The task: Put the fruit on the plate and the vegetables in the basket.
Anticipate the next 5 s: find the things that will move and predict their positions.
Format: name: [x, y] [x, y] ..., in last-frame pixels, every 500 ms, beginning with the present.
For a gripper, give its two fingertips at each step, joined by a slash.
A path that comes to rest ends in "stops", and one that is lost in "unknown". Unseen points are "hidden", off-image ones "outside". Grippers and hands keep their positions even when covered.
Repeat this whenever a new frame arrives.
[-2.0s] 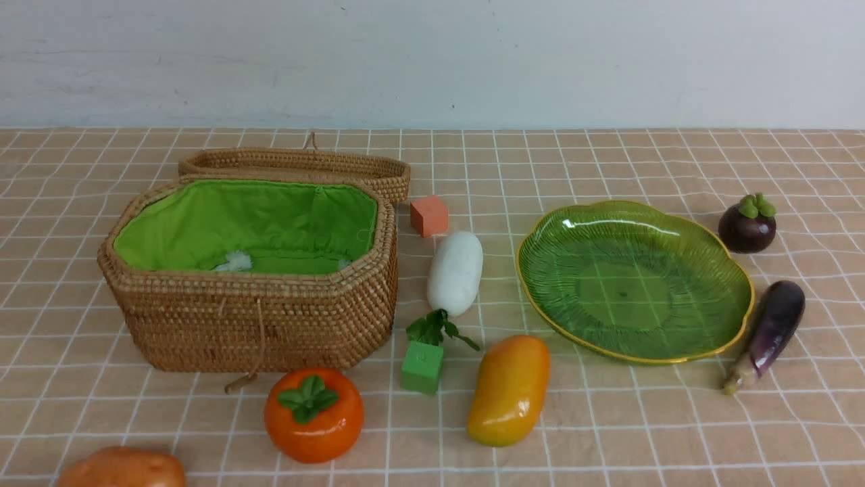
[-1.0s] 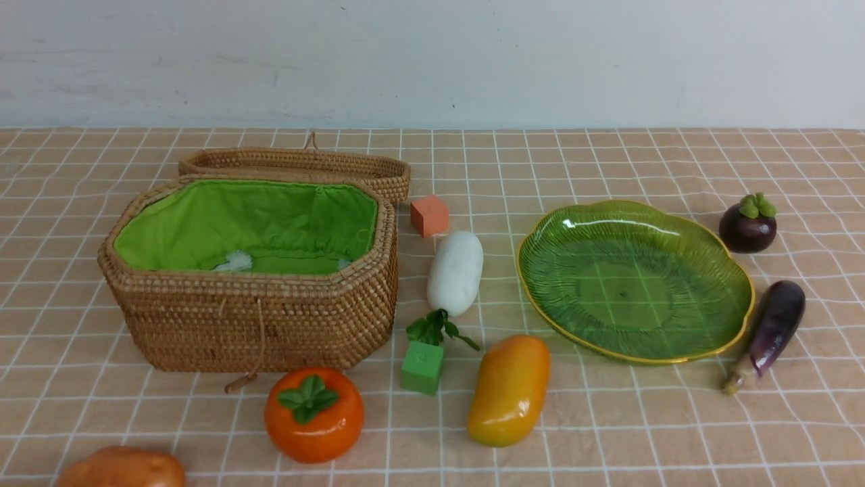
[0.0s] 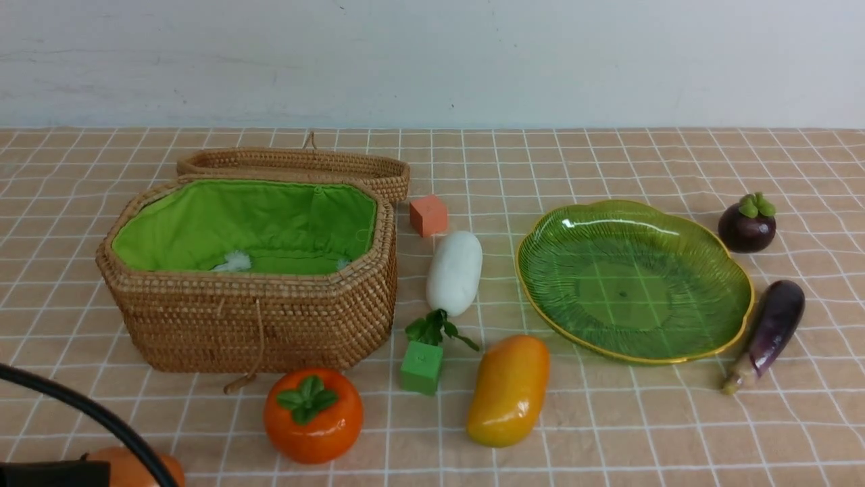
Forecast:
brown potato: [122, 476] [122, 476] [122, 476] [122, 476] [121, 476] [117, 474] [131, 346] [210, 219] [243, 265] hidden [234, 266]
robot's left gripper: [98, 477]/[98, 477] outside outside [110, 460]/outside [155, 439]/outside [154, 457]/outside [169, 309]/[200, 379] [246, 177]/[279, 225] [234, 168]/[286, 211] [312, 434]/[314, 436] [320, 399]/[371, 447]

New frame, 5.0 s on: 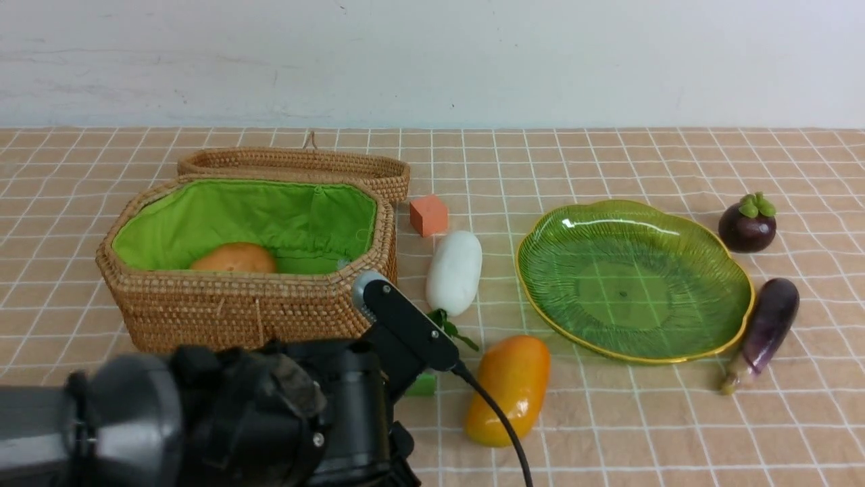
orange persimmon: hidden hidden hidden hidden [353, 416] [507, 344] [632, 290] [644, 305] [649, 313] [652, 308] [652, 307]
yellow-orange mango: [510, 391] [510, 391] [510, 391] [510, 391] [510, 391] [510, 391] [510, 391] [510, 391] [507, 392] [500, 396] [569, 302]
robot's left gripper: [320, 399]/[371, 447] [316, 400]/[359, 438] [314, 404]/[354, 441] [307, 429]/[354, 461] [346, 387]/[389, 415] [597, 251]/[634, 280] [638, 267]/[672, 296] [574, 262]/[624, 295] [512, 361]/[539, 381] [473, 383]/[519, 426] [543, 299]/[599, 343]

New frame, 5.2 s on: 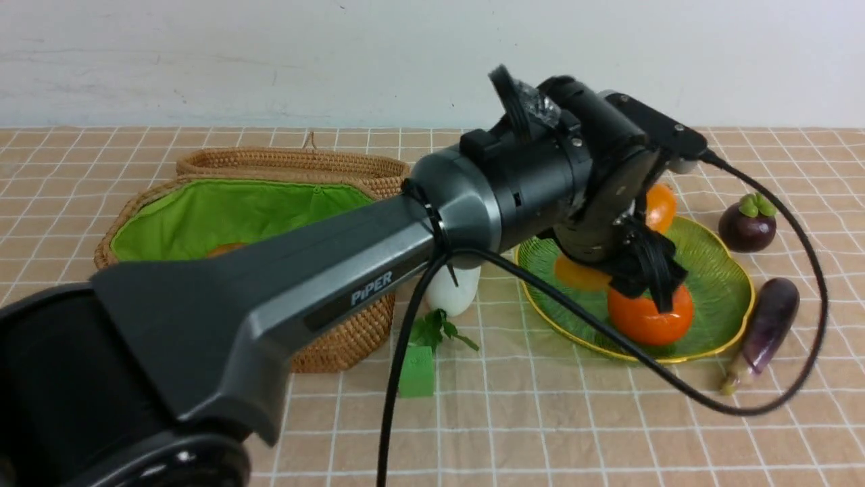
yellow-orange mango: [616, 238] [599, 265] [593, 264] stops
white radish with green leaves: [454, 277] [454, 277] [453, 277] [452, 277] [450, 276] [455, 285] [464, 298] [464, 277] [408, 170] [338, 176] [295, 267]
robot's left gripper: [579, 237]/[634, 273] [580, 246]/[640, 280] [502, 254]/[549, 278] [441, 249]/[482, 271] [441, 260]/[478, 281] [437, 270]/[476, 289] [440, 270]/[498, 297] [444, 288]/[489, 310] [452, 118]/[510, 153] [244, 165]/[270, 218] [257, 171]/[298, 230]

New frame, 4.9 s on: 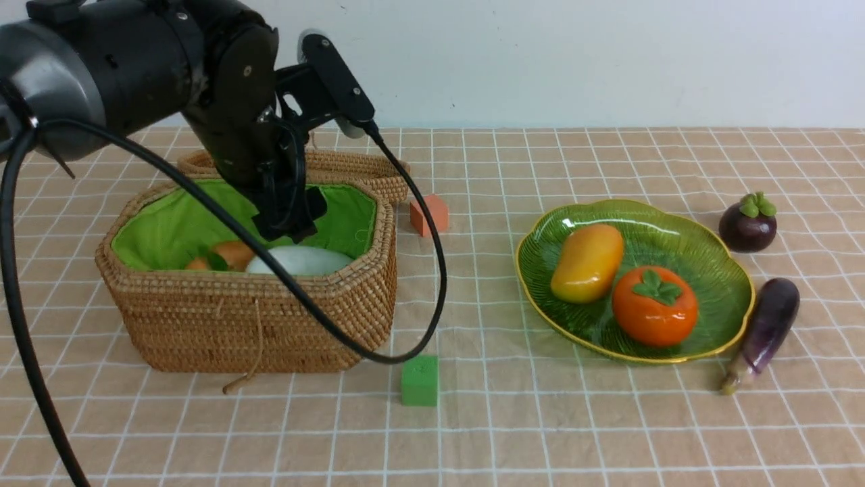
purple eggplant: [765, 331] [765, 331] [765, 331] [765, 331] [765, 331] [765, 330] [780, 340] [817, 346] [681, 200] [341, 183] [285, 237]
robot's left gripper: [262, 165]/[299, 226] [336, 134]/[336, 134] [194, 383]/[194, 383] [139, 421]/[139, 422] [140, 413]/[140, 413] [142, 415]/[142, 415] [143, 416]/[143, 417] [142, 416]/[144, 417] [83, 384]/[86, 386] [5, 328]/[10, 329] [31, 311]/[36, 313]
robot's right gripper: outside [808, 364]/[827, 354] [806, 339]/[830, 342] [787, 297]/[826, 315] [767, 296]/[805, 314] [759, 306]/[797, 325] [762, 313]/[802, 329] [789, 350]/[834, 361] [644, 159]/[684, 157] [221, 141]/[256, 111] [316, 166]/[358, 126]

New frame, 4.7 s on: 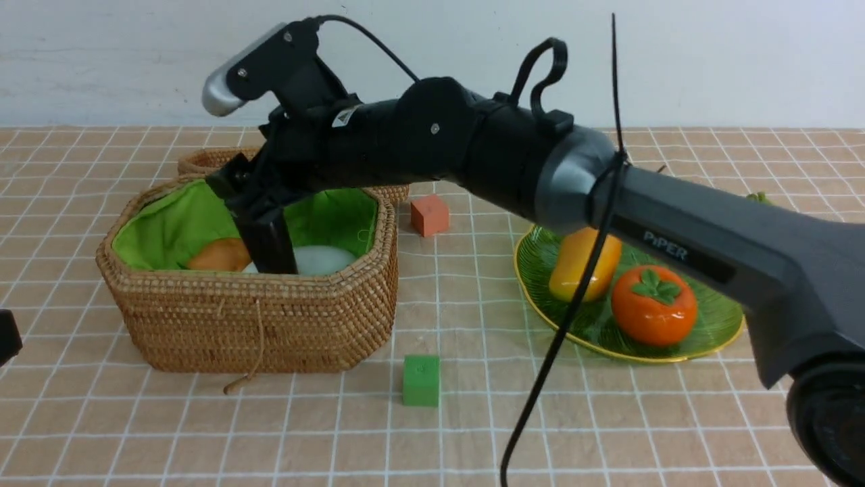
purple eggplant: [268, 237] [296, 238] [325, 239] [342, 239] stops
dark purple mangosteen: [747, 225] [747, 225] [747, 225] [743, 223] [731, 218] [724, 215] [716, 212] [708, 210] [698, 222] [687, 234] [678, 251]
robot's left gripper: [5, 328]/[10, 329] [71, 319]/[75, 321] [101, 362]/[105, 366] [101, 363]/[106, 366] [101, 363]/[107, 367] [101, 366]/[107, 371] [101, 367]/[107, 371] [101, 365]/[107, 370] [102, 365]/[109, 370] [102, 354]/[109, 359] [93, 349]/[101, 355]
robot's right gripper: [219, 185]/[269, 139] [569, 107]/[591, 93] [808, 194]/[845, 199] [744, 213]/[801, 223] [743, 224]/[799, 233] [714, 175]/[762, 191] [690, 205]/[738, 211] [687, 210]/[734, 215] [708, 211]/[756, 211] [653, 223]/[701, 224] [680, 210]/[734, 213]

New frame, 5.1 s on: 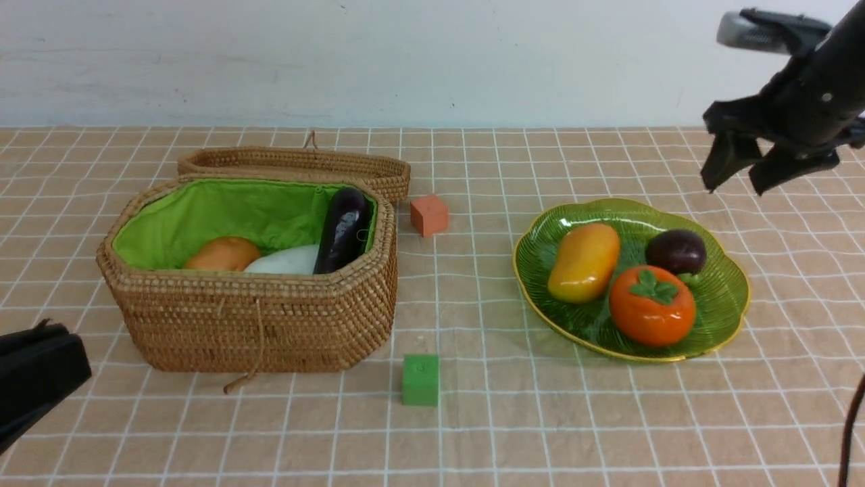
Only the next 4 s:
dark purple mangosteen: [676, 254] [655, 252] stops
robot's left gripper: [82, 346]/[90, 352] [21, 454]/[29, 461] [30, 465]/[40, 472] [26, 486]/outside outside outside [4, 482]/outside outside outside
robot's right gripper: [701, 188]/[748, 191] outside outside outside outside stops

